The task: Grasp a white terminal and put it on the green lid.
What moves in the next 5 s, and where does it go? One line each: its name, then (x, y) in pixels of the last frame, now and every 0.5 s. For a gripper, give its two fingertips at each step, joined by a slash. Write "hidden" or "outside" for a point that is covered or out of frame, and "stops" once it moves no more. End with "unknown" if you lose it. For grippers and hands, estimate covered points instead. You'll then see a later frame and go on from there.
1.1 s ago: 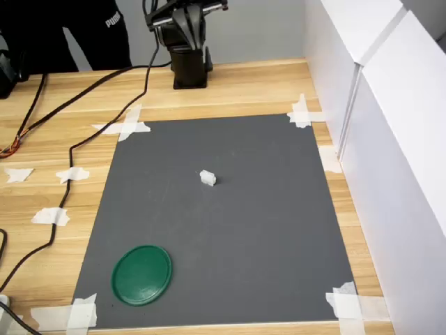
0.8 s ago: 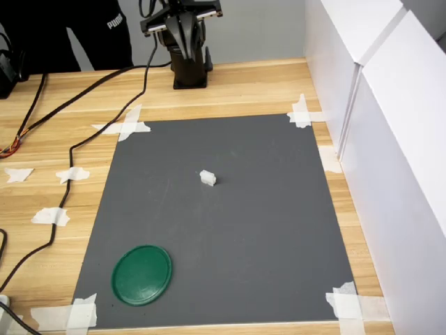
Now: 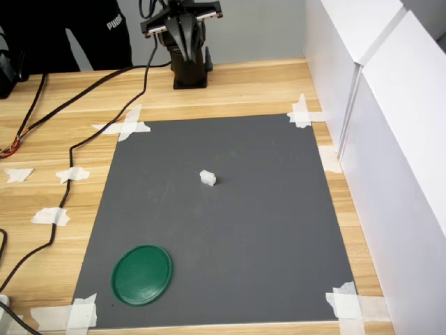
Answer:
gripper: (191, 66)/(191, 66) (191, 66)/(191, 66) (190, 61)/(190, 61) (183, 47)/(183, 47) (193, 88)/(190, 90) (209, 96)/(181, 115) (208, 108)/(181, 132) (216, 135)/(193, 160) (225, 154)/(206, 180) (217, 159)/(200, 184) (219, 168)/(201, 191)

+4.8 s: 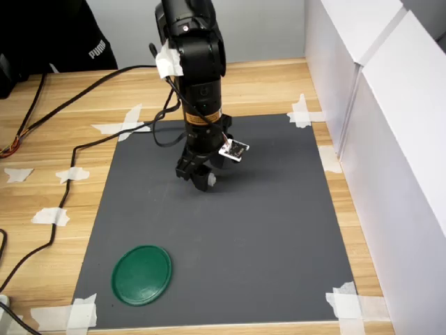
white terminal: (208, 178) (209, 178) (198, 180) (176, 191) (162, 216) (148, 241) (137, 259) stops
gripper: (218, 164)/(201, 188) (215, 170)/(204, 186) (210, 174)/(207, 178) (171, 188)/(165, 191) (136, 235)/(129, 239) (140, 249)/(129, 255) (158, 244)/(120, 262) (109, 143)/(76, 146) (122, 43)/(122, 43) (158, 76)/(158, 76) (169, 79)/(169, 79)

